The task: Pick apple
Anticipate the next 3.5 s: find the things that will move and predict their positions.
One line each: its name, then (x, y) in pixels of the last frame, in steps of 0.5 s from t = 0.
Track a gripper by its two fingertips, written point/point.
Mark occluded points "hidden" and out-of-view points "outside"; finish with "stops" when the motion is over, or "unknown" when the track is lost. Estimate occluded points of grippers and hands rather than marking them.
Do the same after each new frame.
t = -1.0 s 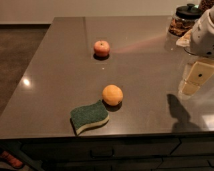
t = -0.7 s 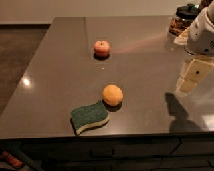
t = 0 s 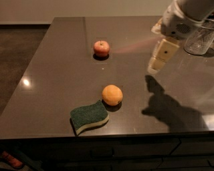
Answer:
robot gripper: (152, 72)/(153, 30) (132, 63)/(139, 26) (115, 59)/(126, 27) (103, 56)/(117, 30) (98, 58)/(112, 33) (94, 58)/(107, 36) (94, 55)/(103, 39) (94, 53)/(101, 41)

